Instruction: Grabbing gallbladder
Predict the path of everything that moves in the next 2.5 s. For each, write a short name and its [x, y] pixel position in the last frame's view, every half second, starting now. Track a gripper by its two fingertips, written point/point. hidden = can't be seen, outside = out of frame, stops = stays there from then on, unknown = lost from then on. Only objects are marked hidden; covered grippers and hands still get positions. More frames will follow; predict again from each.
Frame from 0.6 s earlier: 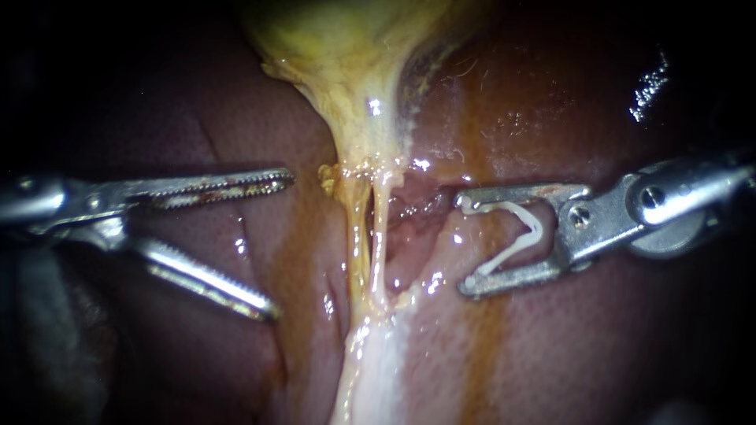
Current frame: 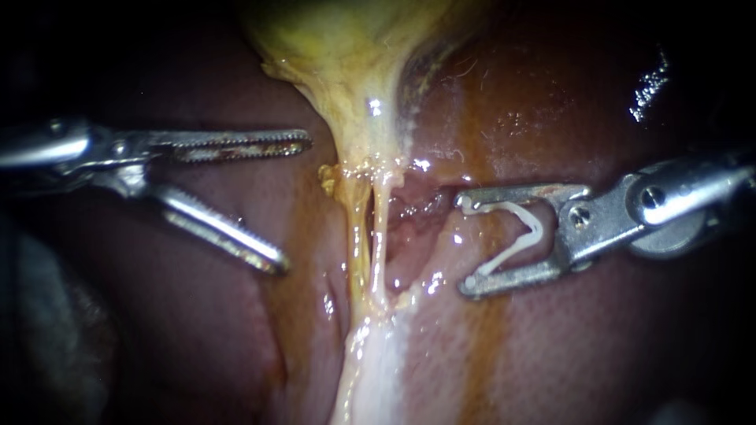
yellow-green gallbladder: [369, 59] [369, 59] [369, 59] [368, 58] [363, 54] [351, 47]
left gripper: [310, 141]/[286, 268] [328, 158]/[310, 243] [346, 175]/[335, 217] [346, 180]/[340, 197] [319, 166]/[314, 184] [295, 125]/[291, 145]

